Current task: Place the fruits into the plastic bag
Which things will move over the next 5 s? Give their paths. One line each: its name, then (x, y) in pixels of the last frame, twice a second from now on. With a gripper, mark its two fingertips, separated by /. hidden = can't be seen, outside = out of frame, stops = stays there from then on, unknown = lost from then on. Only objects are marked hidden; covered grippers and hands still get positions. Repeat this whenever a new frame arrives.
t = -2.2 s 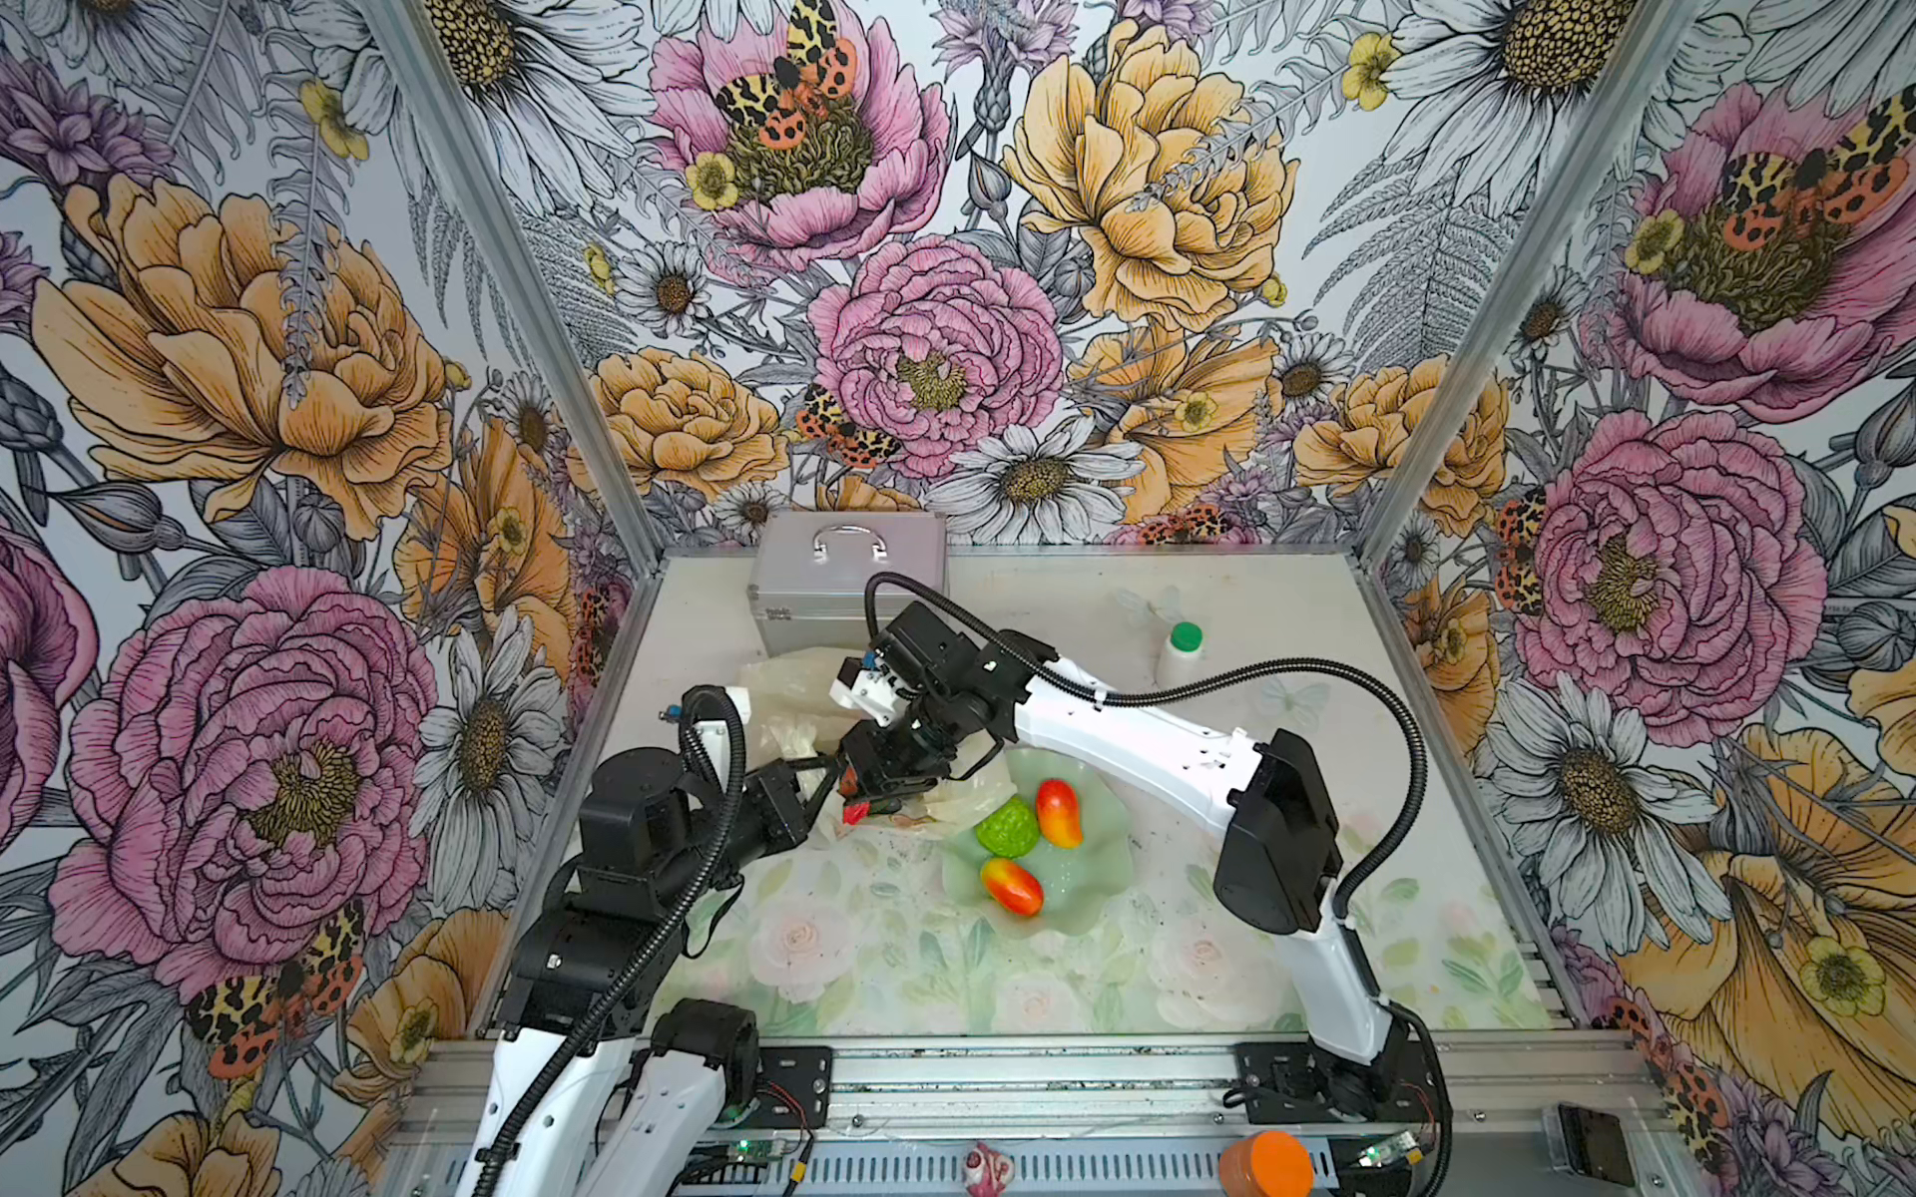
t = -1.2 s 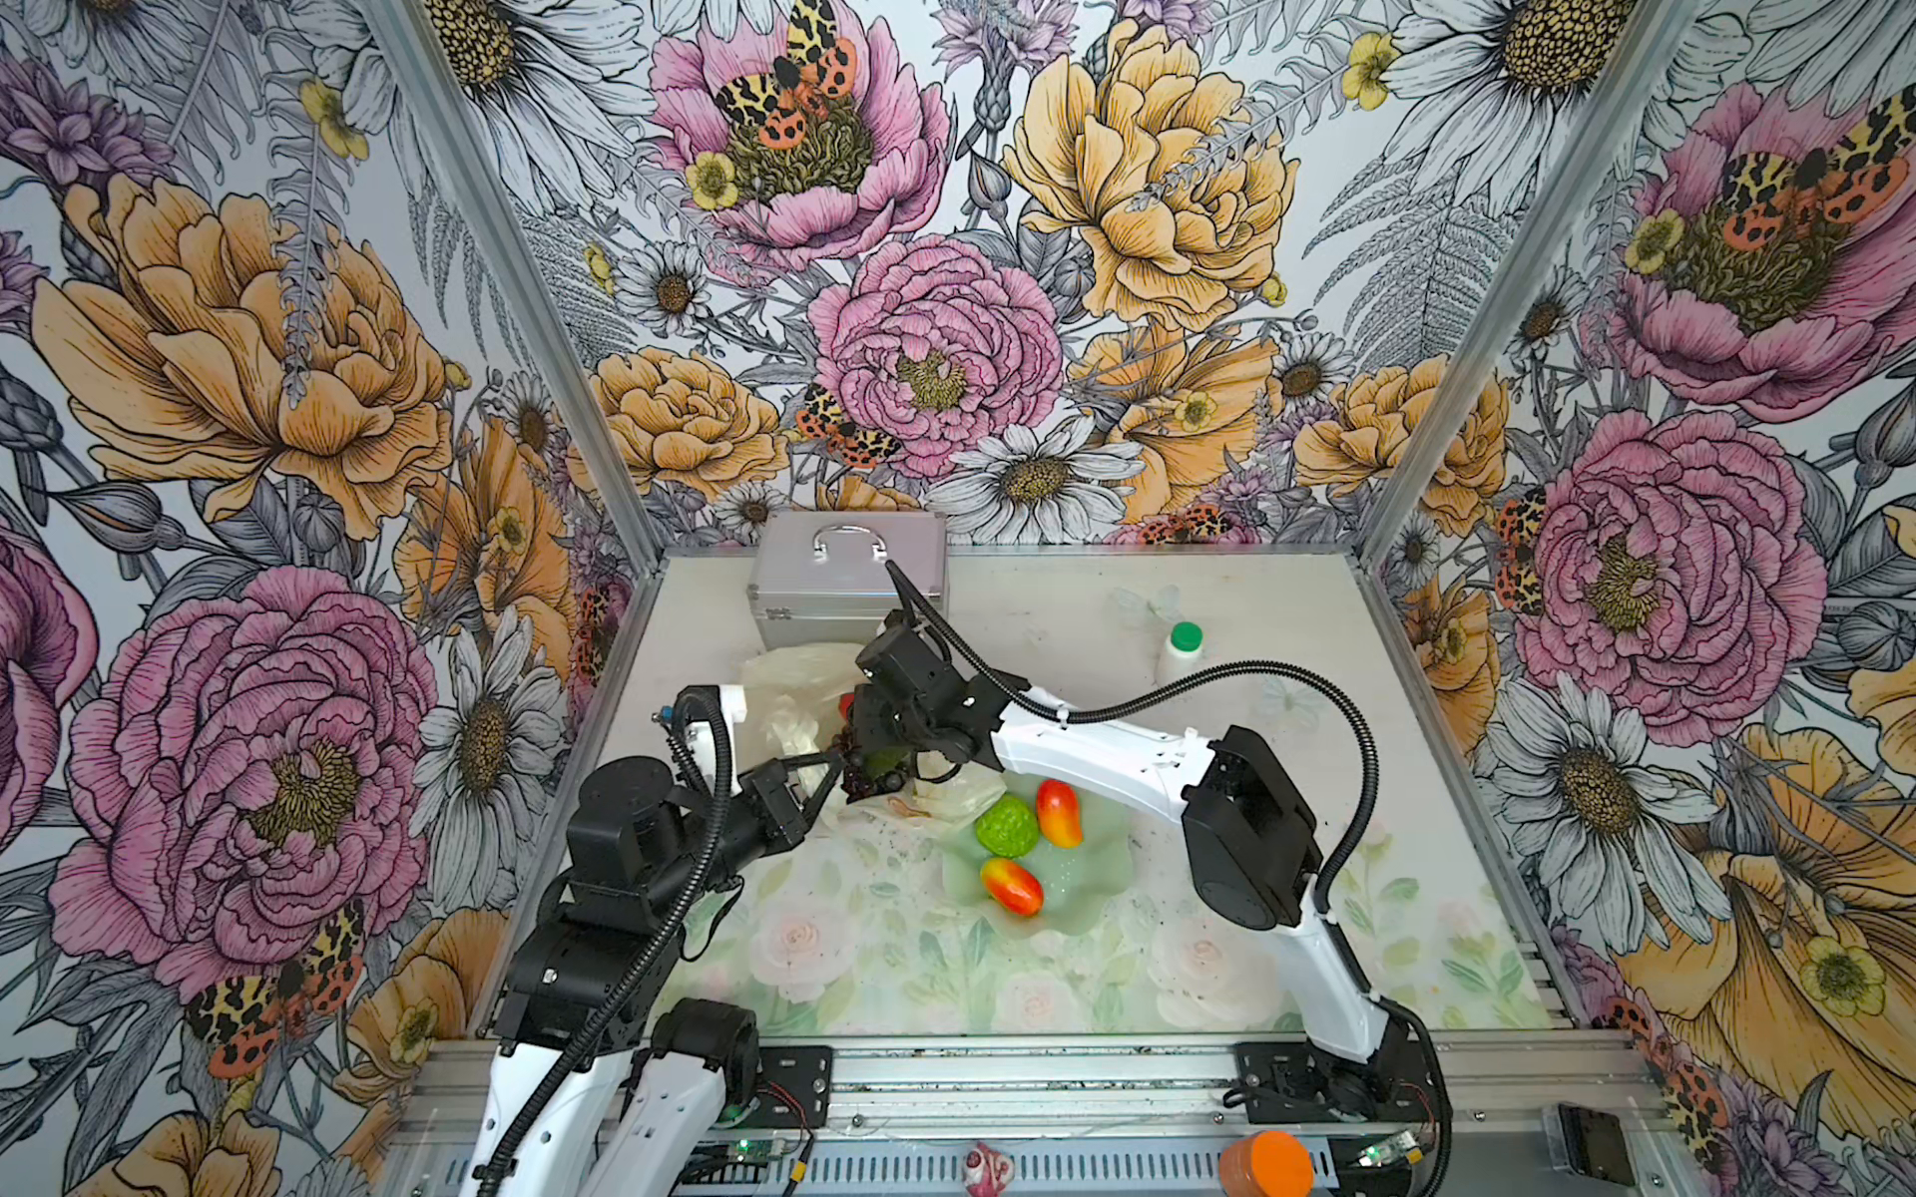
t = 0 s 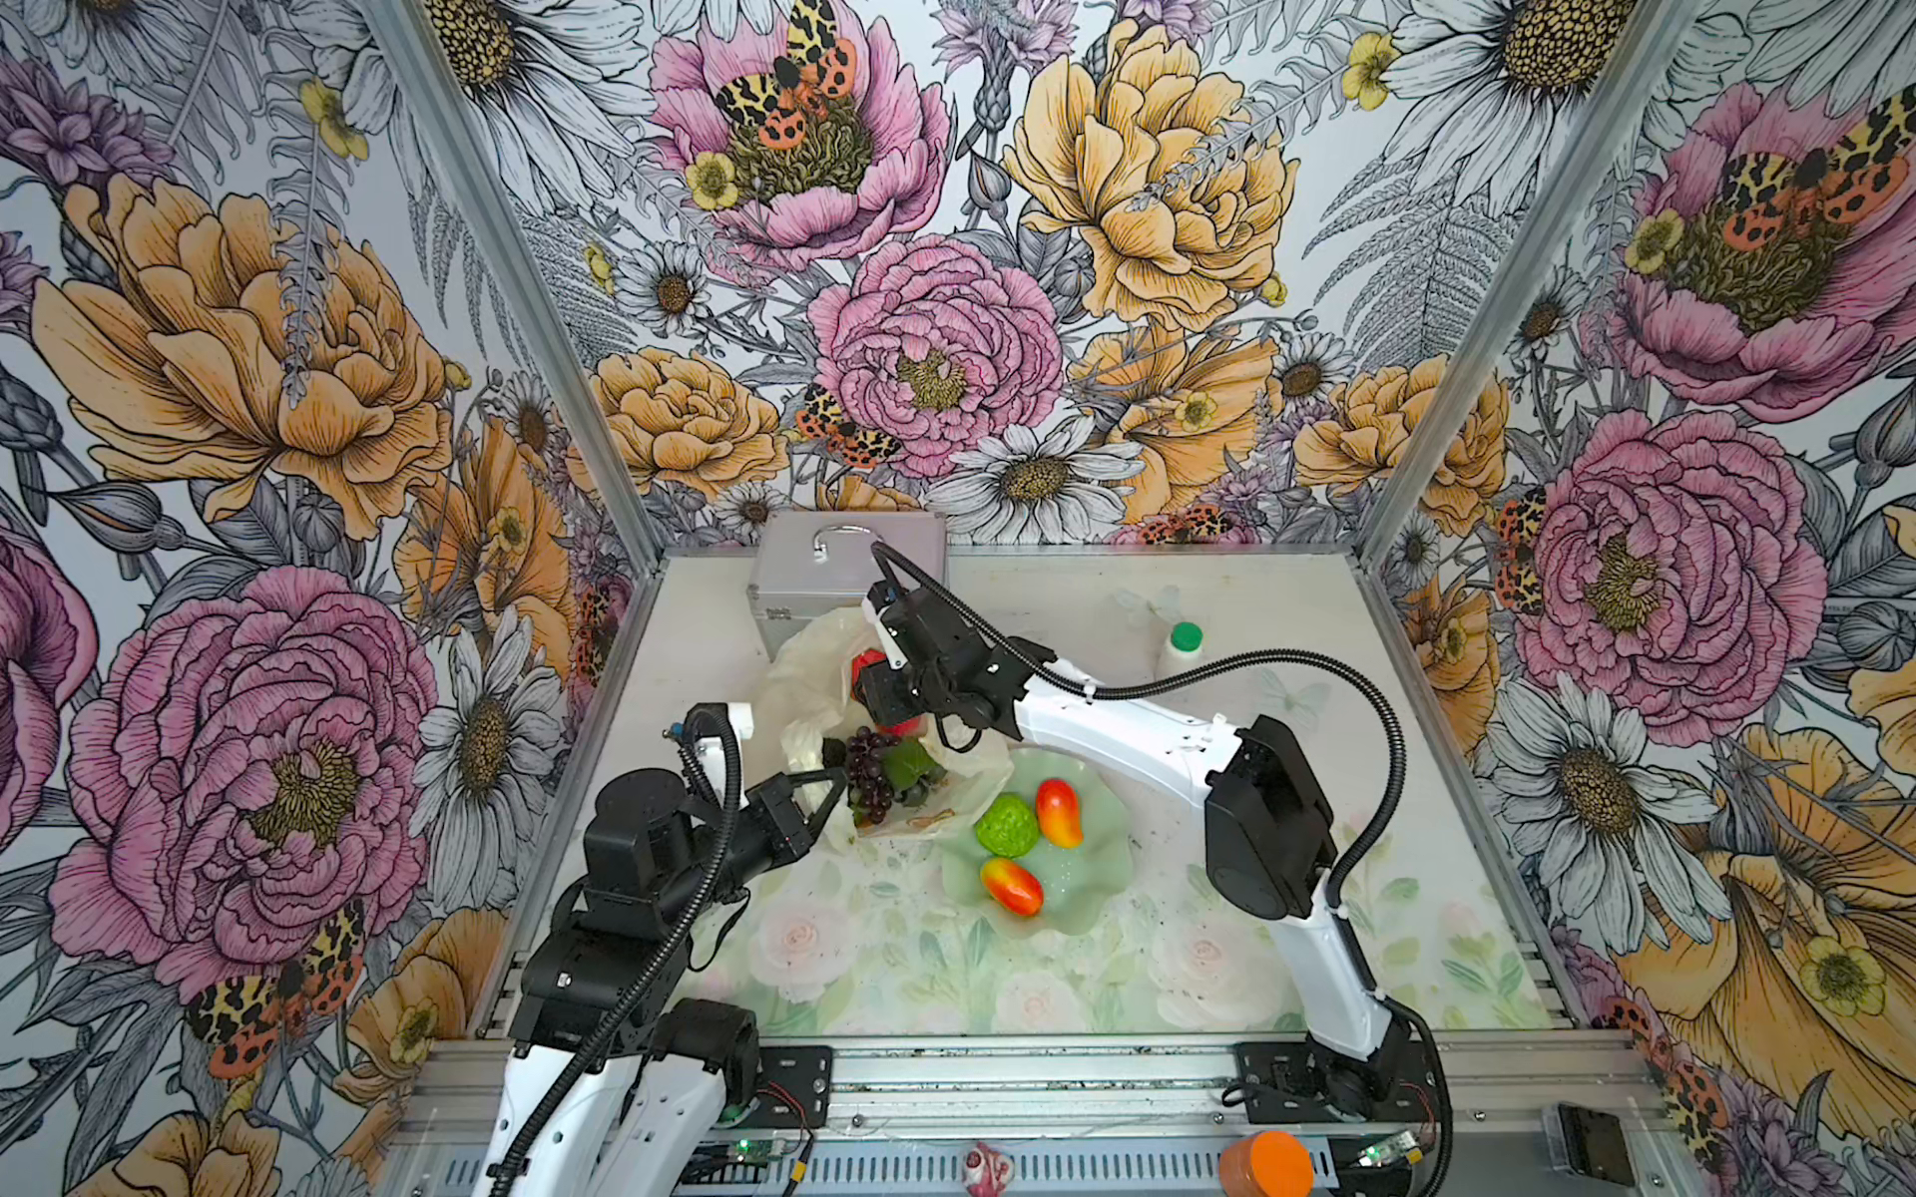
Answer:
red strawberry: (868, 673) hidden hidden hidden hidden (896, 692) (875, 712) stops
robot's right gripper: (859, 687)/(893, 675) (873, 678)/(907, 671) (892, 662)/(925, 661) (890, 664)/(937, 663) (892, 668)/(945, 667) (876, 658)/(929, 661) (865, 674)/(911, 679) (1003, 622)/(1055, 624) (1087, 702)/(1158, 706) (1085, 760)/(1166, 766) (1064, 784)/(1143, 786)

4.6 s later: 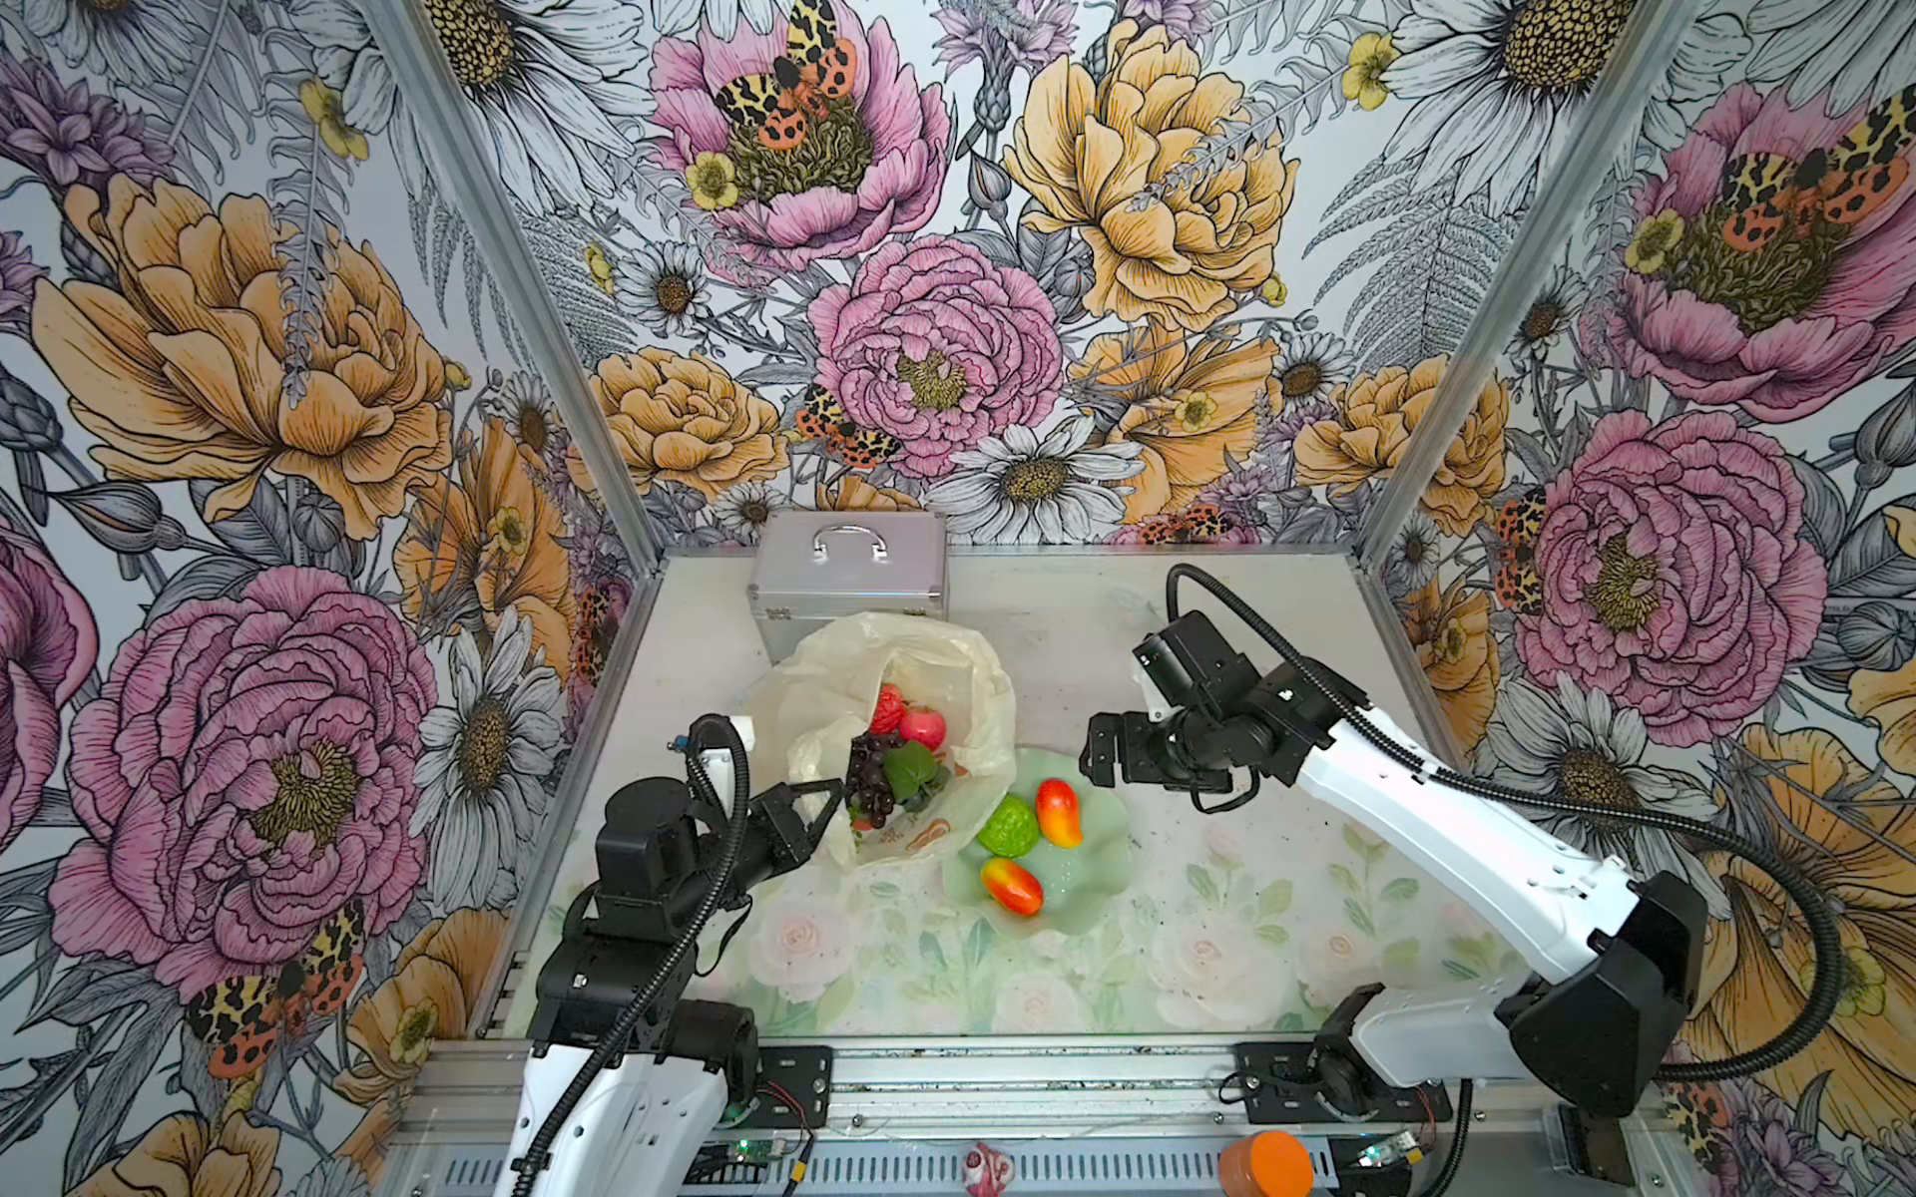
red-yellow mango: (1057, 814) (1057, 814) (1057, 814) (1057, 814) (1058, 818) (1060, 823) (1063, 815) (1091, 780) (1075, 720) (1047, 669) (979, 673)
robot's right gripper: (1083, 766)/(1163, 771) (1055, 784)/(1134, 783) (1038, 795)/(1102, 789) (1038, 807)/(1094, 801) (1039, 818)/(1086, 812) (1034, 824)/(1078, 817) (1039, 811)/(1075, 805) (1067, 771)/(1105, 770) (1074, 715)/(1110, 719) (1032, 646)/(1060, 660) (958, 653)/(983, 669)

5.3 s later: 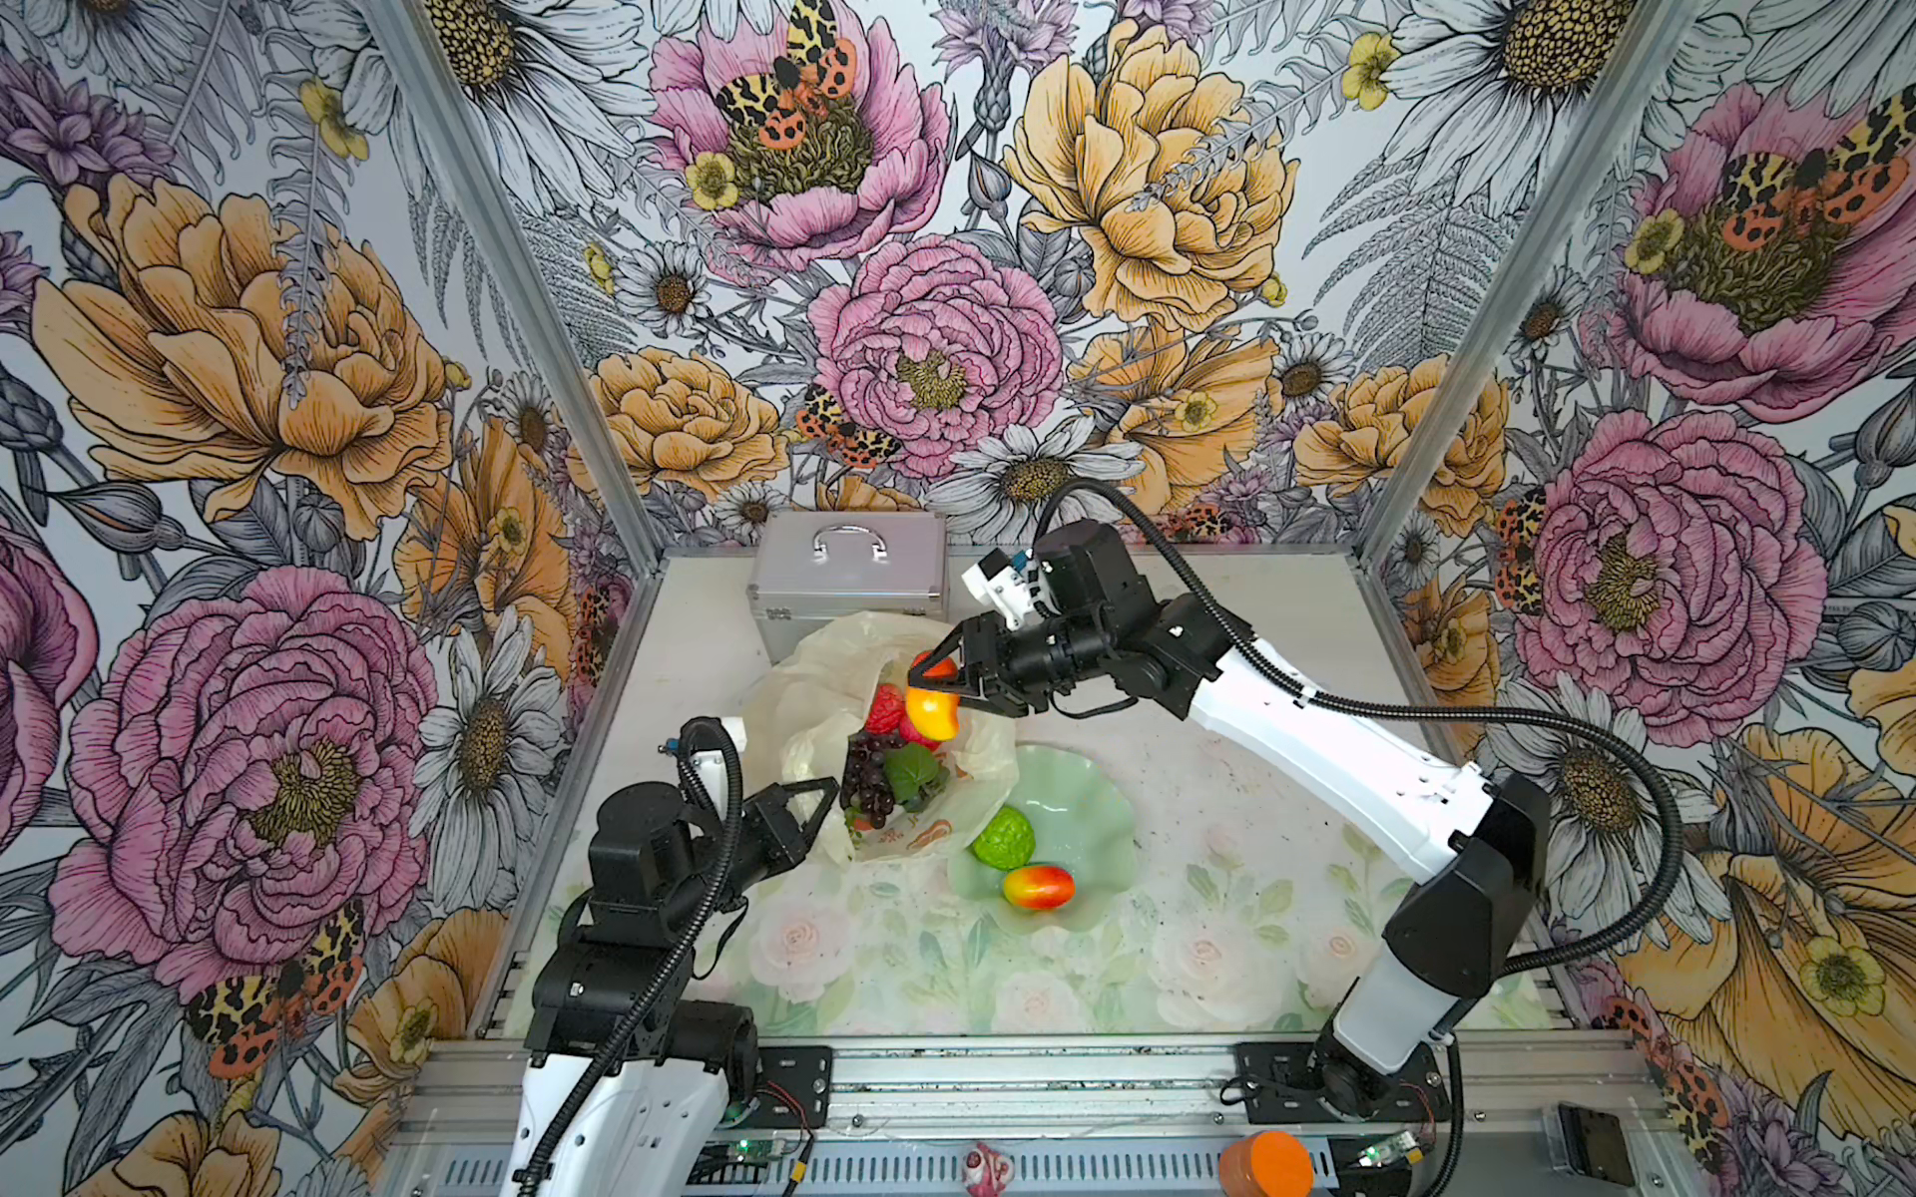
red-yellow mango: (934, 697) (886, 766) (871, 778) (849, 763) hidden hidden hidden hidden hidden hidden hidden
robot's right gripper: (911, 683)/(937, 697) (866, 752)/(896, 764) (849, 766)/(879, 778) (820, 748)/(848, 762) (798, 744)/(825, 763) (779, 745)/(818, 774) (777, 742)/(819, 774) (804, 748)/(847, 776) (859, 719)/(903, 744) (921, 676)/(977, 674) (1049, 747)/(1112, 708)

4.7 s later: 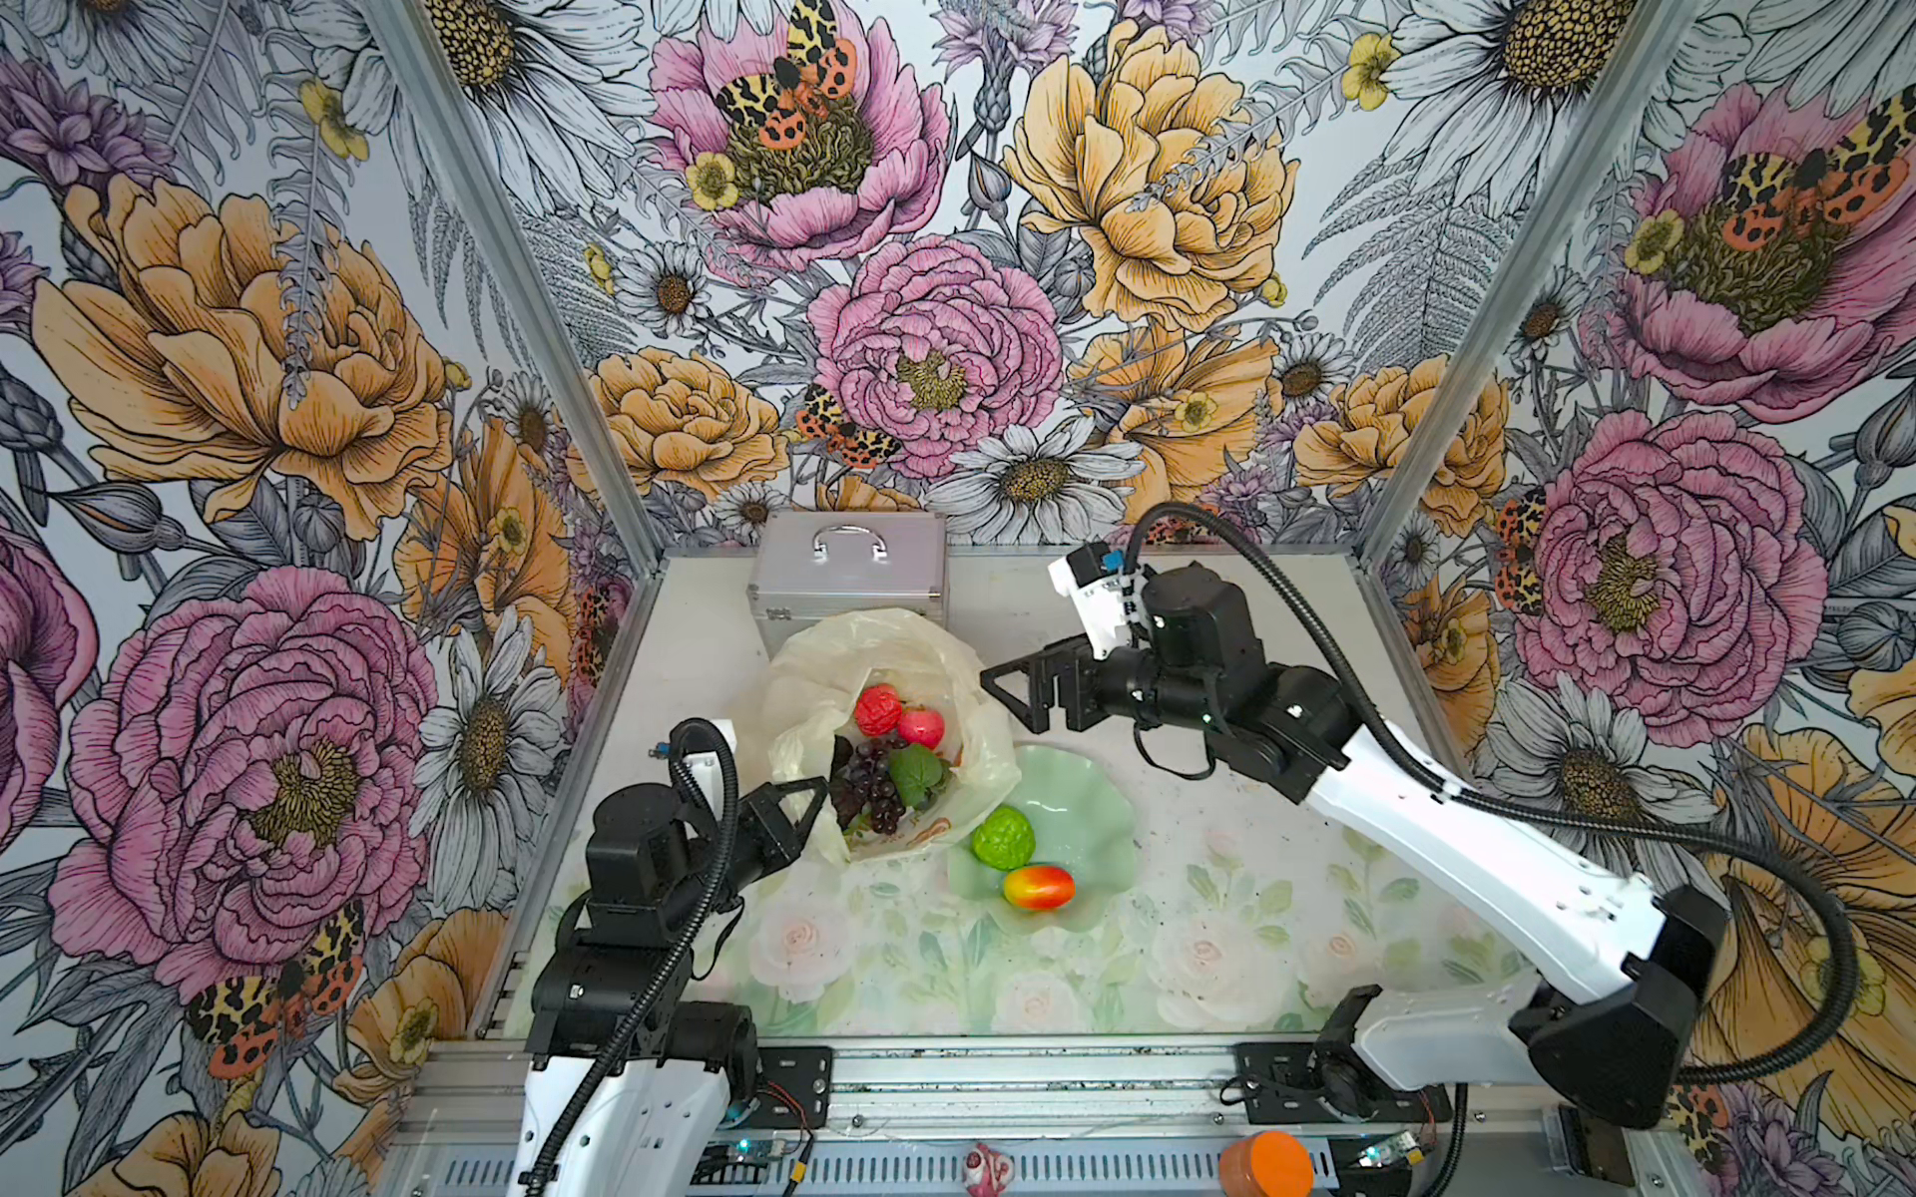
bumpy green fruit: (1000, 838) (1000, 838) (1000, 838) (1000, 838) (1000, 838) (1000, 838) (1015, 824) (1045, 807) (1077, 772) (1100, 727) (1093, 639)
robot's right gripper: (983, 678)/(1044, 654) (1060, 788)/(1119, 750) (1030, 841)/(1086, 808) (995, 849)/(1048, 819) (976, 842)/(1029, 814) (970, 857)/(1023, 829) (980, 845)/(1022, 825) (1028, 803)/(1071, 790) (1079, 775)/(1122, 768) (1093, 742)/(1135, 736) (1088, 641)/(1128, 627)

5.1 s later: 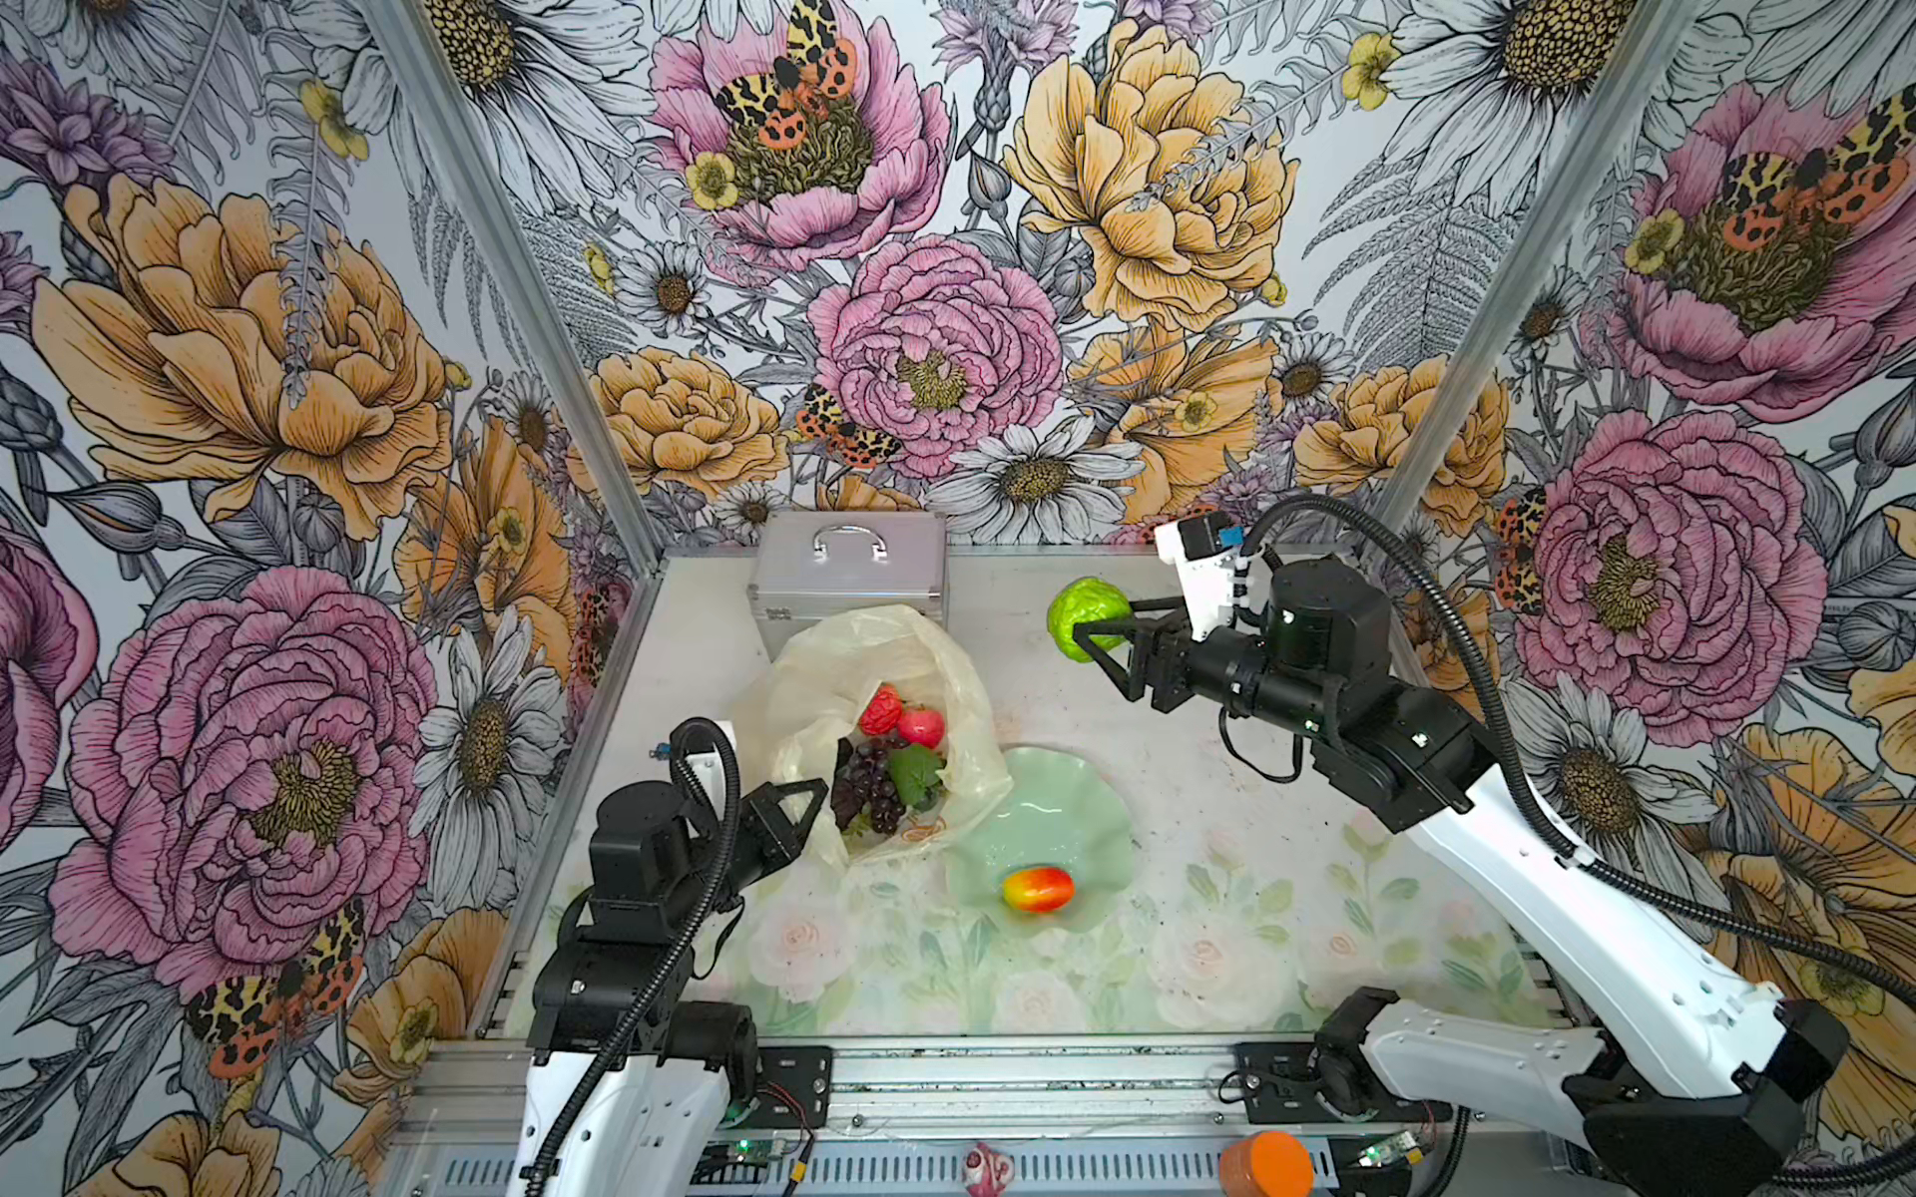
bumpy green fruit: (1090, 619) (934, 673) (907, 711) (880, 748) (880, 718) (890, 700) stops
robot's right gripper: (1075, 632)/(1114, 614) (929, 704)/(957, 650) (887, 786)/(902, 726) (880, 767)/(896, 714) (874, 719)/(898, 672) (886, 701)/(921, 660) (883, 703)/(925, 660) (884, 712)/(928, 671) (884, 719)/(929, 678) (901, 720)/(941, 678) (970, 717)/(1009, 670)

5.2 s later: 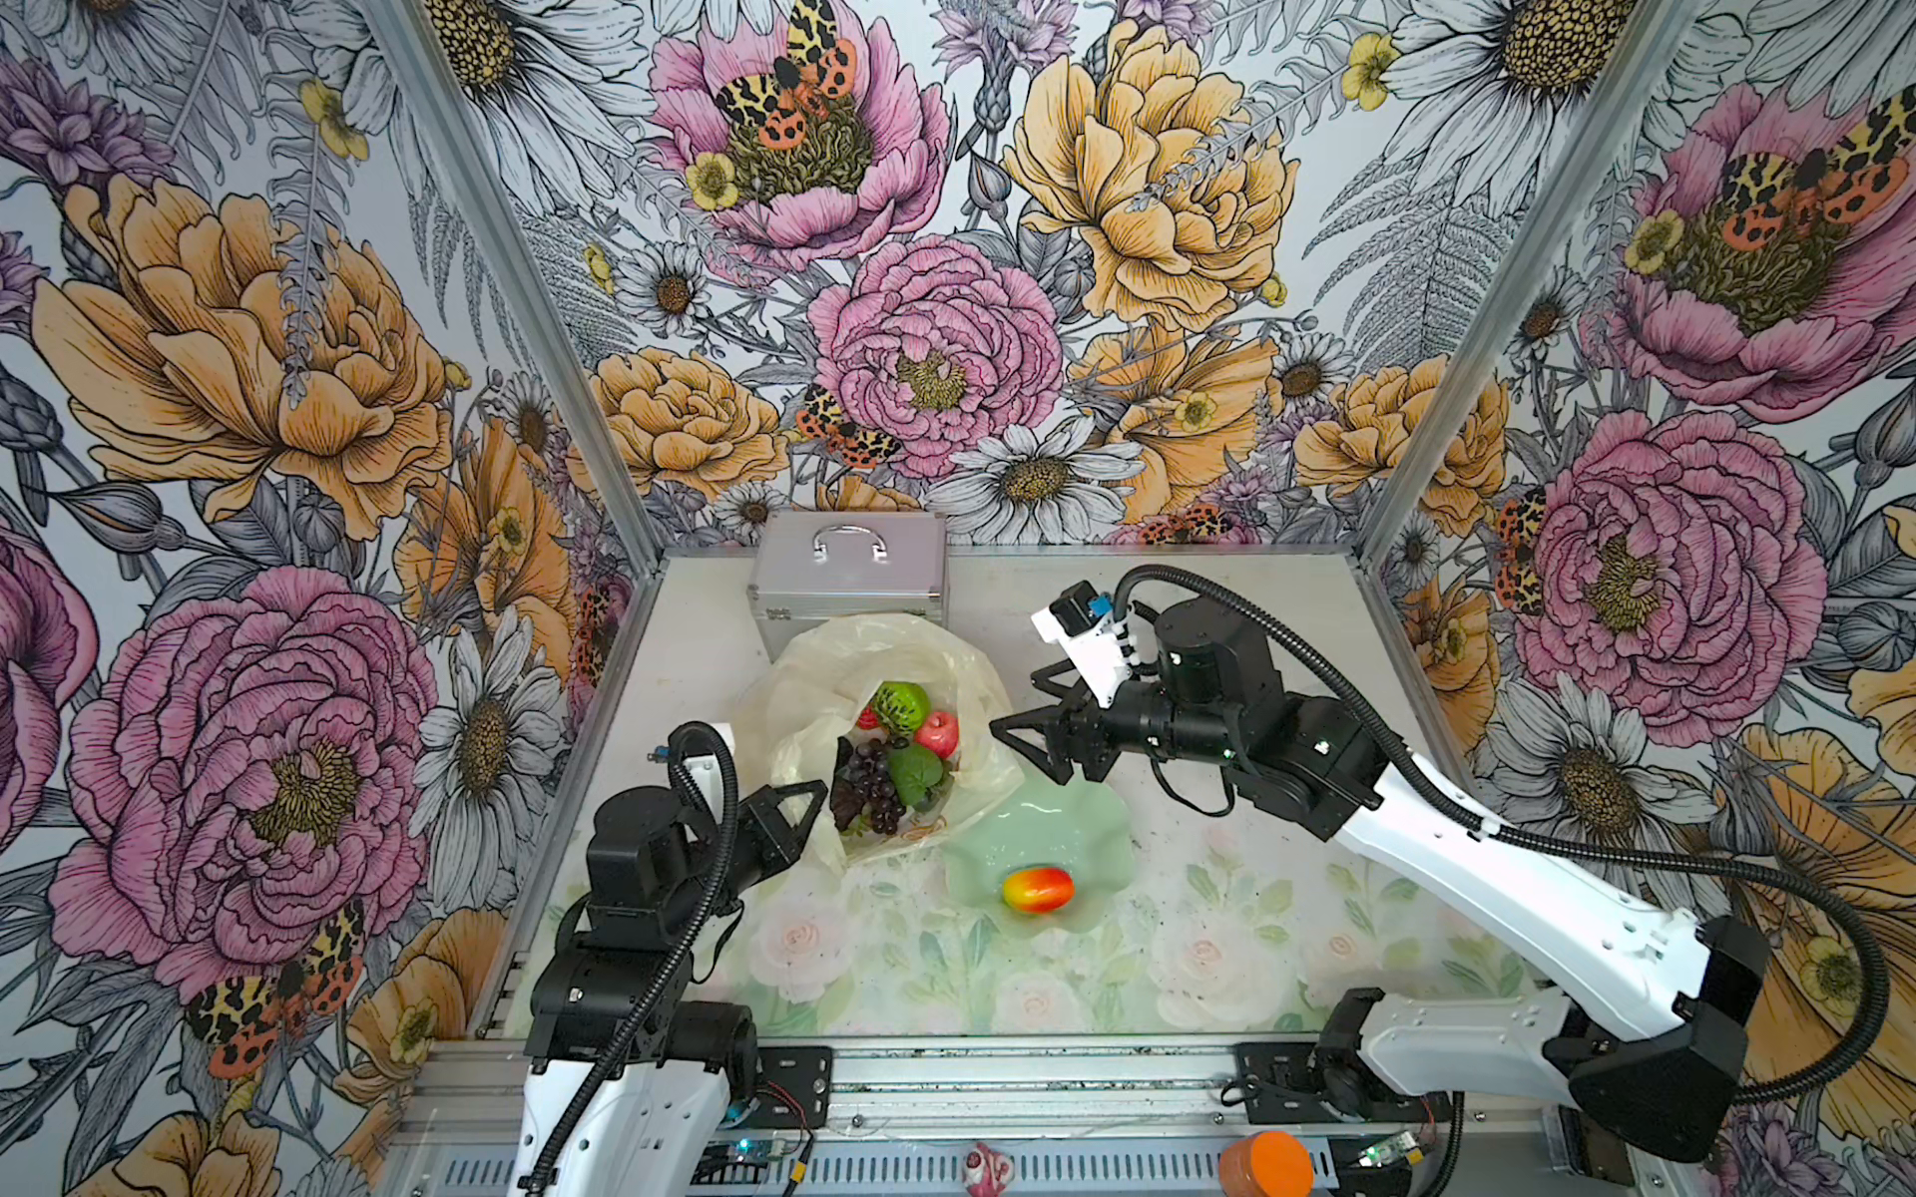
robot's right gripper: (992, 728)/(1031, 683) (1026, 738)/(1068, 698) (1051, 765)/(1087, 741) (1057, 805)/(1094, 786) (1059, 850)/(1095, 830) (1035, 888)/(1064, 846) (1042, 912)/(1058, 859) (1037, 917)/(1051, 864) (1041, 915)/(1056, 864) (1038, 890)/(1061, 846) (1038, 865)/(1063, 835)

